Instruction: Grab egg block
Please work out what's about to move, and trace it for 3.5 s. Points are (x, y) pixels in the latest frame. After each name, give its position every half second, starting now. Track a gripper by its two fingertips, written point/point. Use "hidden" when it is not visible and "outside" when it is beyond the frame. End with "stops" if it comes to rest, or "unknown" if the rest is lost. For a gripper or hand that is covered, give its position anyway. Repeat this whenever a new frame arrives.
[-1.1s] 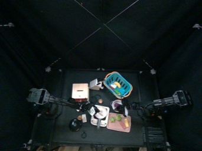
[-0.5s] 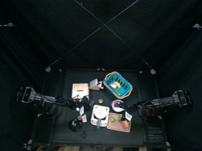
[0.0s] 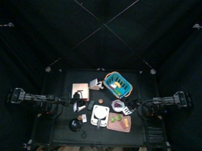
left gripper: (82, 106)/(84, 101) (81, 106)/(83, 101) (81, 106)/(83, 101) (83, 108)/(85, 105) stops
right gripper: (125, 109)/(124, 100) (127, 116)/(127, 106) (128, 121)/(128, 111) (127, 122)/(127, 112) (127, 123)/(126, 112) (126, 124)/(125, 113) stops

